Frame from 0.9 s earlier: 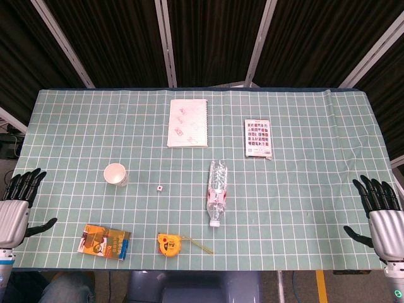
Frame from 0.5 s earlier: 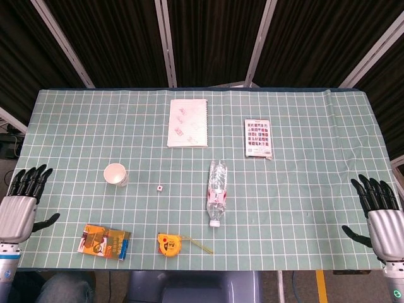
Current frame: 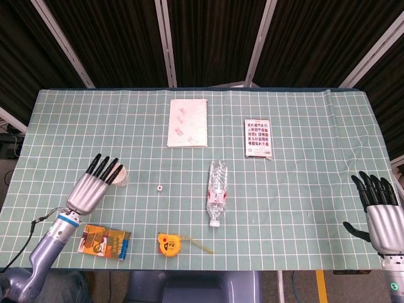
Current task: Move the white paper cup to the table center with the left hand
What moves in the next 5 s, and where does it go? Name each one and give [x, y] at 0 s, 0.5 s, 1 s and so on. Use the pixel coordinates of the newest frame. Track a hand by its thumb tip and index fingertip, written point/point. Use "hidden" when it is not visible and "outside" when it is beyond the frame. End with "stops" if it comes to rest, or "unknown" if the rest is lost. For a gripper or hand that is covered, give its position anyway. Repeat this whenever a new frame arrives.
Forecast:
white paper cup: [116, 175] hidden [117, 175] [120, 176] [117, 176] [114, 172] [115, 168] [114, 169] [113, 169] [111, 171] [126, 168]
left robot hand: [108, 189]/[122, 165] [119, 187]/[136, 164] [124, 185]/[134, 171] [120, 184]/[126, 167] [116, 184]/[117, 166] [111, 185]/[112, 155] [110, 187]/[121, 151] [119, 182]/[131, 157] [120, 179]/[131, 166] [120, 180]/[130, 167] [133, 177]/[133, 157]

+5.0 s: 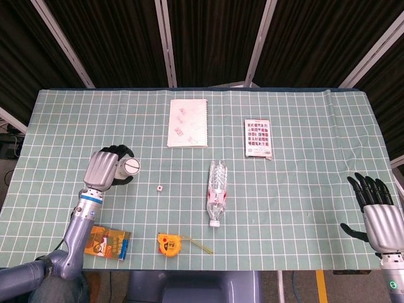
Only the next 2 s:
white paper cup: [126, 168] [145, 177] [157, 184] [162, 187] [162, 187]
left robot hand: [133, 177]/[133, 157] [146, 183]/[143, 160] [156, 189]/[154, 158] [140, 185]/[132, 144] [85, 200]/[68, 154]

